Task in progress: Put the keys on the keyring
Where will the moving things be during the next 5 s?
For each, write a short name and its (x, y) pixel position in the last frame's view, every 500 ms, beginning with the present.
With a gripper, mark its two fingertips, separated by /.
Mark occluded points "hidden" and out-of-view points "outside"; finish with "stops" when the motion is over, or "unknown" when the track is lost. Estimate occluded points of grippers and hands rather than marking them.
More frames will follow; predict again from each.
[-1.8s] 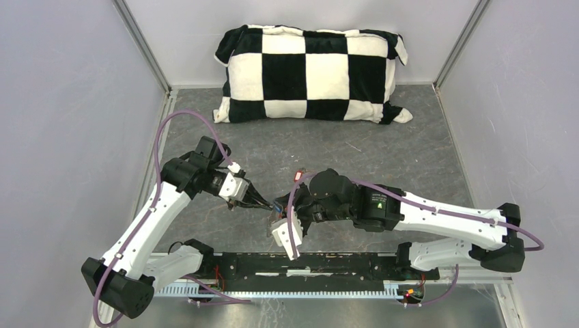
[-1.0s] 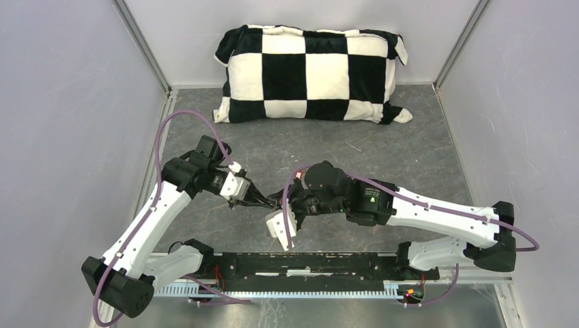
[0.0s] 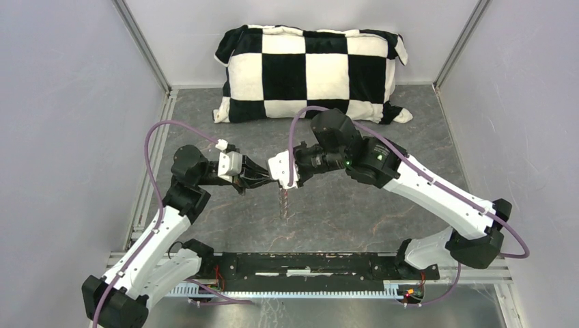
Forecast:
metal keyring plate with red handle: (284, 198) (286, 190) (286, 192) (284, 190) (284, 189) (283, 187) (282, 185) (282, 175) stops
robot's left gripper: (282, 177)/(282, 177) (281, 176)/(281, 176) (279, 177)/(279, 177) (276, 176)/(276, 176) (275, 173)/(275, 173) (275, 171)/(275, 171) (275, 171)/(275, 171) (274, 160)/(274, 160) stops
robot's right gripper: (270, 172)/(269, 168) (267, 172)/(265, 167) (263, 173)/(262, 169) (259, 173)/(258, 169) (258, 170)/(256, 166) (257, 169)/(254, 161) (261, 160)/(258, 148) (287, 163)/(284, 146) (281, 163)/(279, 151) (277, 163)/(274, 151) (276, 165)/(274, 156)

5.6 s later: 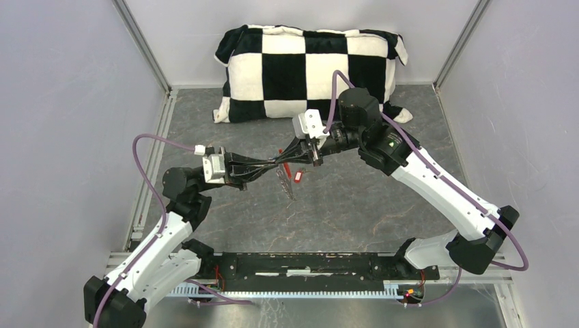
metal keyring plate with red handle: (286, 175) (285, 181) (284, 189) (286, 200) (288, 212) (281, 217) (274, 214) (279, 212) (287, 208) (284, 210) (281, 215)
blue-headed key: (276, 161) (279, 169) (283, 177) (284, 188) (283, 199) (283, 202) (280, 202) (275, 198) (278, 192) (280, 196) (282, 202)
robot's left gripper: (279, 162)/(279, 162) (277, 163)/(279, 177) (271, 174)/(273, 188) (279, 174)/(277, 190) (278, 191)/(276, 197) (278, 190)/(275, 201) (276, 195)/(275, 199) (273, 195)/(273, 195) (270, 198)/(270, 198) (272, 183)/(271, 192) (274, 191)/(272, 199)
robot's right gripper: (275, 160)/(275, 160) (281, 167)/(281, 167) (284, 175)/(284, 175) (281, 192)/(281, 192) (278, 193)/(278, 193) (276, 197)/(276, 197) (274, 200)/(274, 200) (275, 195)/(275, 195) (278, 188)/(278, 188) (279, 196)/(279, 196) (279, 200)/(279, 200)

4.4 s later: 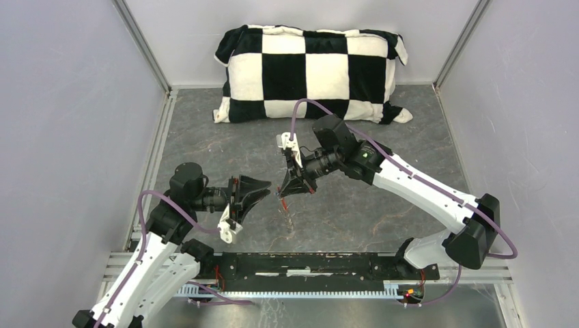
metal keyring plate with red handle: (286, 208) (279, 215) (285, 215) (282, 215) (278, 212) (276, 206) (275, 200) (280, 203) (281, 217) (282, 219) (283, 206)
robot's left gripper: (271, 185)/(271, 191) (275, 188)/(273, 197) (274, 198)/(272, 204) (273, 201)/(272, 201) (273, 198)/(273, 198) (271, 193)/(271, 193) (271, 190)/(271, 190) (272, 192)/(269, 204) (277, 190)/(275, 201) (275, 200)/(275, 201) (272, 201)/(272, 201)

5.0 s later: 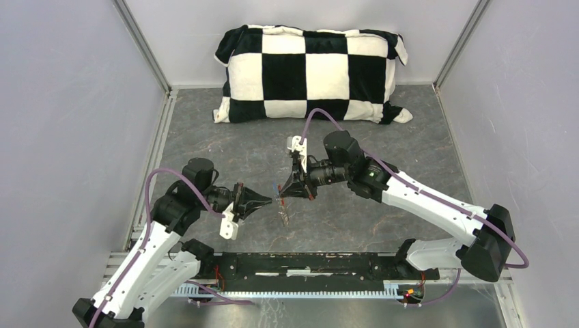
robot's left gripper: (272, 201)/(272, 201) (271, 199)/(270, 201) (272, 180)/(273, 193) (273, 189)/(272, 197) (273, 192)/(272, 196) (273, 191)/(272, 197) (272, 197)/(272, 197) (271, 196)/(271, 198) (270, 192)/(270, 196) (273, 189)/(273, 196) (272, 195)/(272, 195)

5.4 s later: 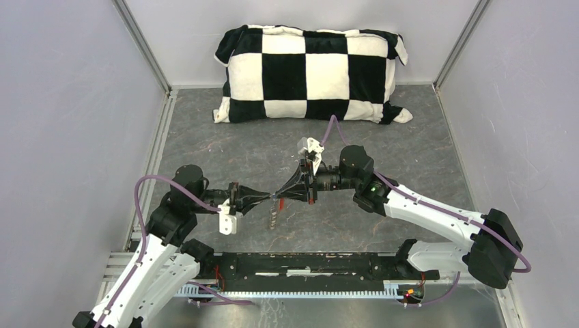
metal keyring plate with red handle: (276, 209) (278, 211) (280, 212) (283, 202) (287, 203) (285, 203) (283, 204) (282, 204) (282, 203) (277, 202) (274, 204)
robot's left gripper: (270, 196)/(270, 196) (271, 200)/(271, 200) (271, 200)/(271, 200) (272, 189)/(270, 200) (277, 184)/(276, 198) (278, 189)/(277, 198) (279, 192)/(278, 197) (279, 193)/(278, 199) (279, 194)/(279, 194) (274, 194)/(274, 194) (271, 193)/(271, 193)
robot's right gripper: (276, 194)/(276, 194) (276, 197)/(276, 197) (277, 195)/(277, 195) (281, 191)/(281, 191) (284, 191)/(284, 191) (284, 191)/(284, 191) (280, 193)/(280, 193) (280, 192)/(280, 192) (280, 193)/(280, 193) (276, 188)/(277, 173) (277, 194)/(277, 184)

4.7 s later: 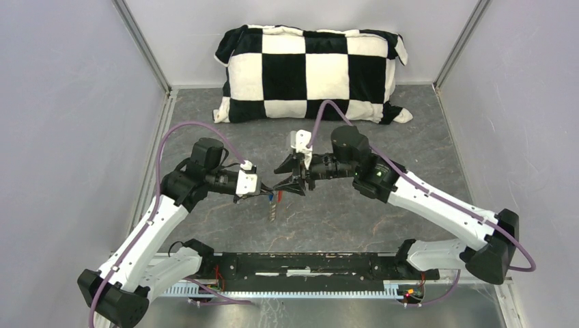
robot's right gripper: (274, 187)/(275, 172) (276, 194)/(276, 185) (273, 196)/(272, 191) (272, 196)/(272, 192) (271, 195)/(271, 191) (270, 193)/(270, 193) (274, 194)/(274, 194) (275, 187)/(275, 187) (273, 187)/(273, 187) (272, 190)/(272, 190) (271, 193)/(271, 193)

